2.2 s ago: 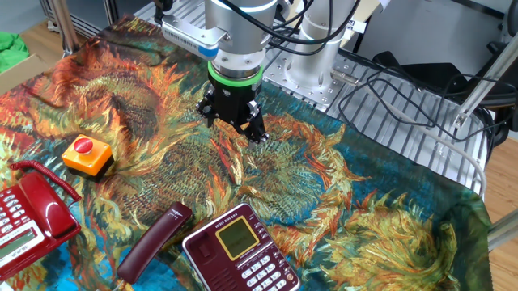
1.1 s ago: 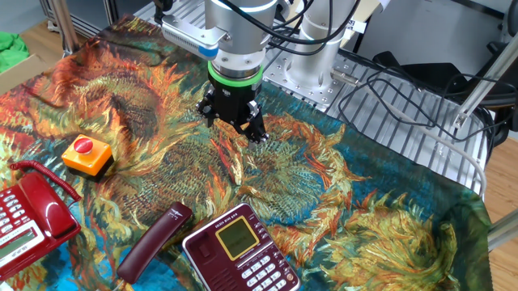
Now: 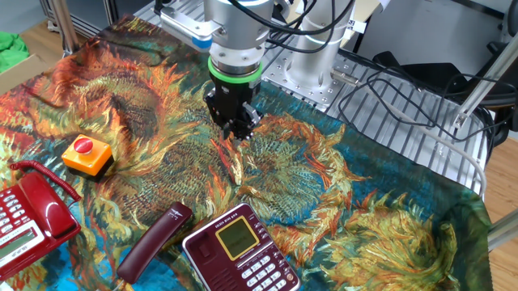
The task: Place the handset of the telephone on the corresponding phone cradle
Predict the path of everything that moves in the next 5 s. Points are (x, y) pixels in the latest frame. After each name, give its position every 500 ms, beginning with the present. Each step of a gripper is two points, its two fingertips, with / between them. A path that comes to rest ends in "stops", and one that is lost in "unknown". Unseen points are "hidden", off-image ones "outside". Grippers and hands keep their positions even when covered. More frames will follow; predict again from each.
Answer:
black two-finger gripper: (225, 138)/(234, 141) (227, 144)/(230, 144) (223, 158)/(226, 159) (208, 181)/(211, 182) (190, 204)/(193, 205) (178, 211)/(182, 213) (177, 210)/(181, 212) (178, 211)/(182, 213) (177, 213)/(181, 215) (175, 211)/(184, 215) (168, 205)/(190, 216)

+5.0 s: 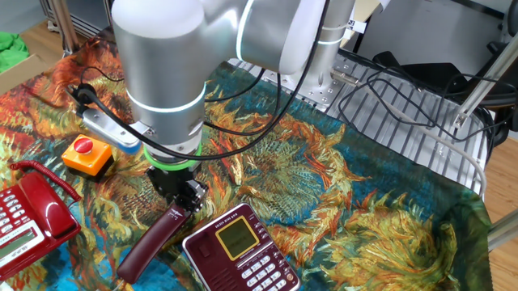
black two-finger gripper: (168, 205)/(190, 216) (161, 220)/(183, 231) (154, 236)/(176, 247) (151, 240)/(172, 251) (146, 243)/(171, 257) (143, 243)/(173, 260) (142, 244)/(172, 261) (141, 244)/(171, 261) (142, 246)/(166, 259) (142, 244)/(163, 256) (143, 241)/(163, 253)

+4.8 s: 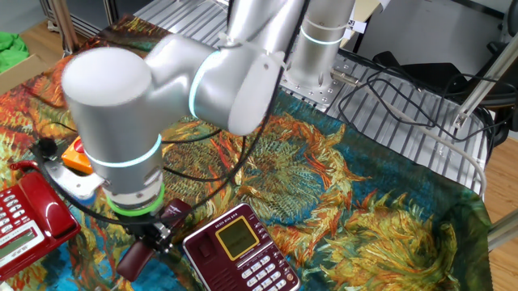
maroon telephone handset: (152, 239) (155, 235) (159, 242) (170, 247) (185, 254) (197, 262) (202, 265) stops
black two-finger gripper: (142, 242)/(162, 255) (145, 238)/(165, 251) (149, 247)/(170, 259) (163, 254)/(185, 264) (180, 262)/(203, 270) (191, 269)/(215, 276) (196, 272)/(220, 280) (197, 273)/(222, 281) (199, 274)/(223, 282) (198, 272)/(219, 283) (195, 269)/(213, 285)

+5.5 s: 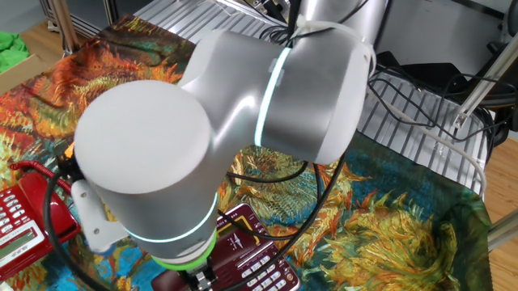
maroon telephone handset: (204, 261) (194, 259) (180, 266) (166, 262) (155, 261) (147, 260) (147, 261) stops
black two-finger gripper: (193, 266)/(206, 287) (184, 265)/(199, 285) (174, 268)/(195, 284) (159, 267)/(183, 277) (149, 265)/(172, 275) (140, 264)/(163, 274) (140, 267)/(163, 276) (140, 271)/(162, 280) stops

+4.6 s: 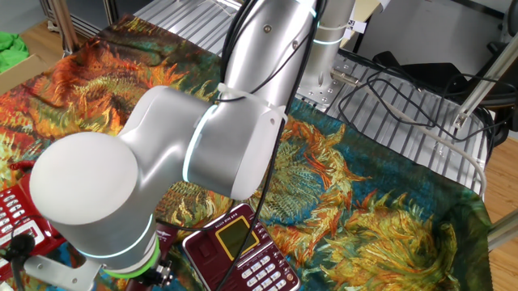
black two-finger gripper: (142, 272)/(163, 282) (141, 272)/(162, 282) (140, 271)/(165, 283) (135, 269)/(169, 286) (133, 267)/(167, 285) (133, 265)/(165, 287) (137, 262)/(158, 289) (141, 260)/(150, 289) (142, 258)/(142, 289) (146, 257)/(137, 289) (151, 258)/(132, 289)

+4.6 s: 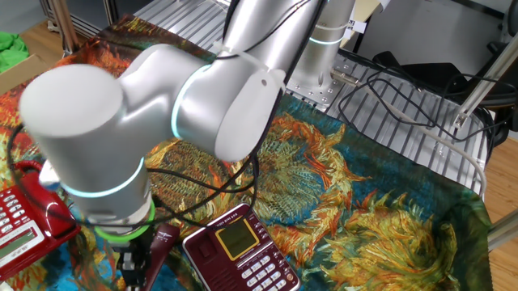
black two-finger gripper: (147, 256)/(136, 289) (151, 258)/(131, 289) (155, 259)/(126, 289) (160, 262)/(121, 289) (162, 262)/(118, 289) (165, 262)/(116, 289) (167, 262)/(115, 289) (170, 263)/(113, 289) (171, 262)/(113, 289) (166, 263)/(116, 289) (166, 263)/(113, 289)

